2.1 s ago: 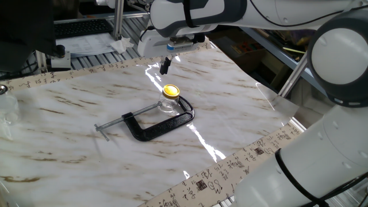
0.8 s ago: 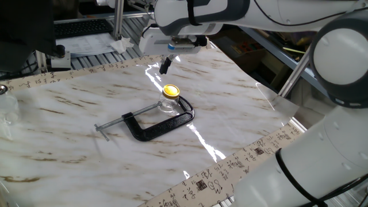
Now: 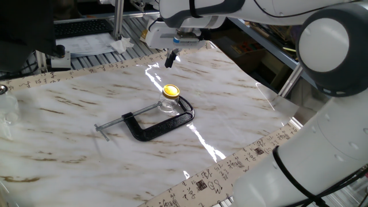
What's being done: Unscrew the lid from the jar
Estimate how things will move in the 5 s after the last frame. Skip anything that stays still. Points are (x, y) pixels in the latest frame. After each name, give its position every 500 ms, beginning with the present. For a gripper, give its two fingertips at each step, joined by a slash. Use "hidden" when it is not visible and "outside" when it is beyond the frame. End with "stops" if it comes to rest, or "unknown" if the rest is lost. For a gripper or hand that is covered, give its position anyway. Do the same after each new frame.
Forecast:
robot gripper: (166, 67)/(169, 67) (166, 67)/(169, 67) (166, 67)/(169, 68) (166, 67)/(169, 68) (166, 68)/(169, 68) (167, 68)/(169, 69) (166, 69)/(168, 70) (163, 74)/(166, 75) (160, 79)/(163, 79) stops

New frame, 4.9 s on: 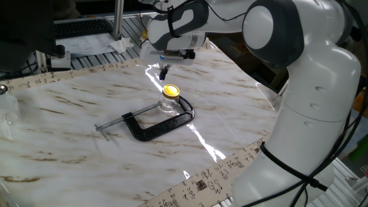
robot gripper: (160, 79)/(163, 80) (162, 81)/(165, 81) (170, 83)/(173, 83) (171, 89)/(174, 89) (169, 89)/(177, 89) (164, 90)/(182, 89) (162, 89)/(183, 89) (162, 88)/(184, 90) (162, 87)/(185, 91) (163, 85)/(184, 93) (164, 82)/(183, 94)

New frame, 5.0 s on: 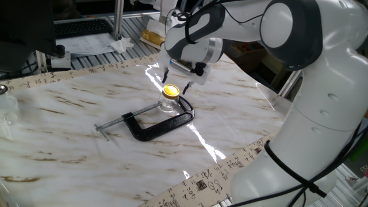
robot gripper: (164, 82)/(183, 94) (164, 81)/(182, 95) (166, 81)/(181, 96) (167, 80)/(179, 97) (165, 79)/(176, 96) (164, 80)/(175, 96) (163, 81)/(175, 97) (164, 83)/(176, 98) (165, 84)/(177, 99) stops

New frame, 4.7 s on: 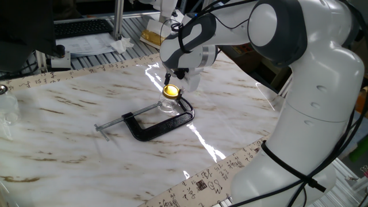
robot gripper: (166, 85)/(178, 100) (166, 85)/(178, 100) (167, 85)/(178, 100) (167, 86)/(178, 99) (167, 86)/(178, 99) (167, 86)/(178, 98) (166, 87)/(180, 97) (165, 88)/(180, 97) (164, 90)/(181, 96) (163, 92)/(181, 96) (162, 93)/(181, 94)

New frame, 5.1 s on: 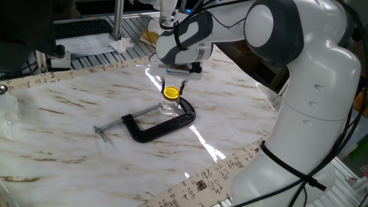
robot gripper: (162, 93)/(181, 94) (162, 94)/(180, 93) (162, 94)/(179, 92) (161, 95)/(179, 92) (160, 96)/(178, 91) (159, 96)/(179, 91) (160, 93)/(181, 89) (160, 89)/(183, 89) (161, 86)/(184, 91) (163, 85)/(185, 93) (164, 83)/(184, 95)

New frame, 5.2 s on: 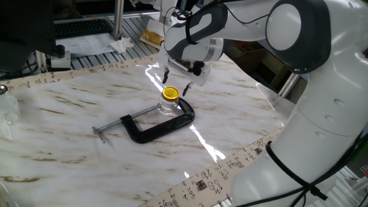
robot gripper: (164, 83)/(183, 95) (166, 83)/(182, 97) (167, 82)/(180, 99) (167, 82)/(178, 100) stops

